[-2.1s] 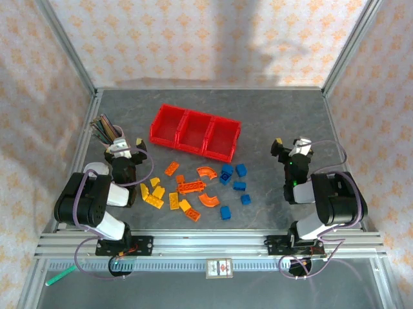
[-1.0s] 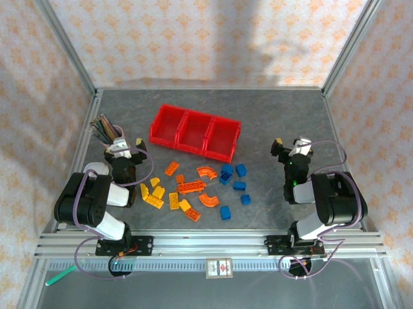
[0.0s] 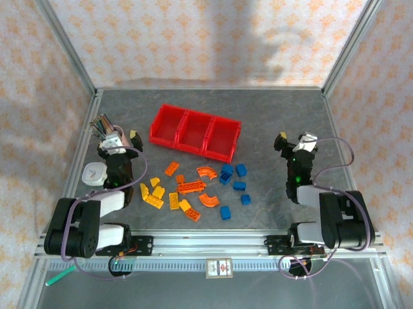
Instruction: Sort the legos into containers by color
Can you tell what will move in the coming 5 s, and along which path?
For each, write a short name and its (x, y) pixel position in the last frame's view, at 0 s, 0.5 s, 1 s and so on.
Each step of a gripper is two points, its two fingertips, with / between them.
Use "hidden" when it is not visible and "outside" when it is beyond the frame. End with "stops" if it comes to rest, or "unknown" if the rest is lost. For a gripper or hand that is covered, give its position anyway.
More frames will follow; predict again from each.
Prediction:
orange rectangular brick: (172, 169) (172, 169) (172, 169) (172, 169) hidden hidden (172, 169) (172, 167) hidden (169, 127) (170, 129)
robot's left gripper: (107, 139)/(130, 132) (110, 143)/(127, 130) (134, 146)/(152, 135) (159, 163)/(180, 158) (164, 170)/(182, 168) (166, 169)/(180, 169) (171, 169)/(177, 169) (168, 160)/(175, 159) (162, 121)/(168, 120) (164, 122)/(172, 121) (162, 119)/(172, 118)
robot's right gripper: (285, 134)/(306, 141) (286, 130)/(303, 143) (257, 138)/(275, 147) (224, 157)/(244, 161) (213, 169)/(233, 171) (211, 166)/(231, 168) (209, 164)/(228, 166) (204, 152)/(223, 155) (207, 139)/(226, 143) (209, 136)/(228, 140) (212, 133)/(232, 137)

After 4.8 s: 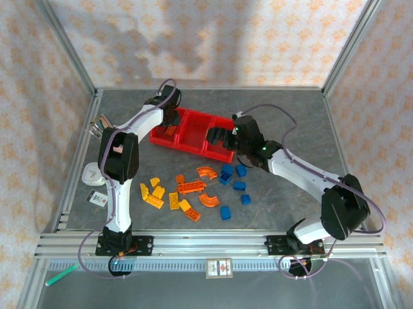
orange curved brick: (207, 173) (207, 173) (207, 173) (207, 173) (207, 173) (208, 172) (209, 172) (210, 171) (208, 170) (197, 157) (171, 121)
robot's left gripper: (162, 122)/(172, 121) (159, 121)/(170, 118) (185, 152)/(199, 155) (195, 163)/(210, 172) (193, 164)/(206, 175) (193, 166)/(204, 175) (197, 167)/(206, 175) (200, 170)/(206, 174) (199, 172)/(204, 176) (189, 164)/(194, 167) (161, 128)/(167, 127)
robot's right gripper: (210, 134)/(230, 139) (214, 139)/(234, 143) (221, 157)/(240, 160) (227, 157)/(246, 162) (227, 157)/(246, 163) (227, 157)/(246, 163) (227, 157)/(246, 163) (227, 157)/(246, 163) (226, 158)/(245, 164) (220, 153)/(239, 158) (210, 145)/(229, 149)

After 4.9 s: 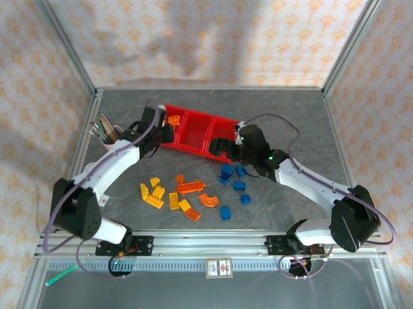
long orange chassis brick: (191, 187) (191, 187) (191, 187) (191, 187) (191, 187) (191, 187) (185, 183) stops
robot's left gripper: (163, 131)/(169, 131) (162, 124)/(170, 122) (156, 122)/(167, 118) (162, 146)/(177, 143) (183, 170)/(199, 174) (186, 180)/(200, 187) (181, 175)/(194, 180) (179, 173)/(194, 178) (179, 177)/(193, 182) (179, 178)/(188, 182) (181, 179)/(186, 180)
robot's right gripper: (211, 146)/(230, 150) (207, 141)/(226, 145) (206, 139)/(225, 142) (206, 153)/(226, 154) (214, 167)/(233, 169) (215, 165)/(233, 169) stops

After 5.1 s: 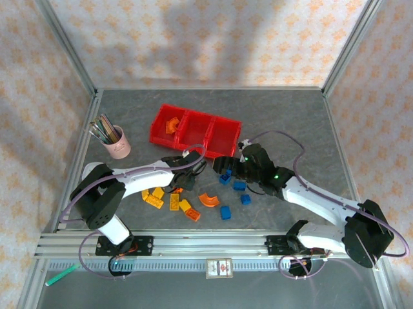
long orange chassis brick: (183, 182) (183, 181) (181, 170) (176, 137) (173, 126) stops
robot's left gripper: (181, 178)/(186, 180) (181, 177)/(186, 178) (179, 163)/(184, 165) (170, 124)/(176, 125) (168, 115)/(177, 116) (159, 124)/(172, 124) (156, 166)/(170, 162) (157, 176)/(172, 171) (164, 175)/(178, 171) (169, 178)/(179, 176) (171, 175)/(178, 174)
robot's right gripper: (216, 163)/(234, 167) (216, 163)/(234, 167) (215, 157)/(233, 160) (214, 146)/(234, 151) (212, 146)/(232, 150) (207, 148)/(227, 150) (205, 175)/(224, 174) stops

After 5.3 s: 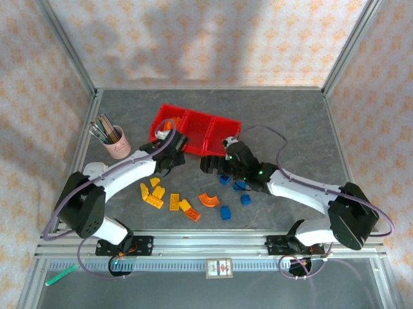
orange curved brick: (208, 201) (208, 201) (208, 201) (208, 201) (208, 201) (209, 201) (210, 201) (211, 201) (211, 199) (195, 173) (176, 141)
robot's left gripper: (169, 158)/(176, 156) (159, 120)/(166, 118) (158, 119)/(169, 117) (158, 130)/(171, 127) (176, 169)/(191, 163) (194, 194)/(211, 188) (198, 197)/(212, 190) (201, 198)/(211, 192) (202, 196)/(209, 193) (190, 167)/(198, 163) (155, 120)/(162, 117)
robot's right gripper: (203, 162)/(223, 162) (214, 143)/(233, 147) (213, 141)/(233, 145) (215, 148)/(235, 151) (221, 168)/(241, 170) (229, 180)/(249, 181) (234, 178)/(254, 180) (235, 178)/(254, 181) (234, 178)/(253, 181) (230, 170)/(248, 173) (215, 149)/(234, 154)

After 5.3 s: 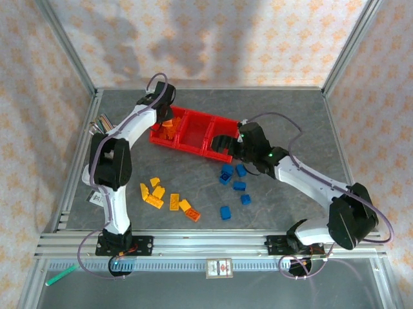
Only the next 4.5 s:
orange rectangular brick: (193, 215) (193, 215) (193, 215) (193, 215) hidden hidden (197, 215) (198, 208) (199, 198) hidden
robot's left gripper: (155, 116)/(162, 114) (154, 111)/(167, 108) (162, 141)/(178, 137) (178, 196)/(193, 190) (184, 221)/(199, 212) (188, 214)/(201, 206) (192, 210)/(202, 206) (196, 207)/(203, 204) (183, 166)/(191, 163) (157, 125)/(164, 122)
robot's right gripper: (215, 143)/(234, 148) (214, 138)/(233, 143) (213, 153)/(233, 156) (213, 186)/(231, 185) (216, 186)/(234, 184) (223, 179)/(241, 178) (224, 179)/(242, 179) (223, 177)/(242, 177) (219, 159)/(238, 159) (215, 151)/(235, 154)

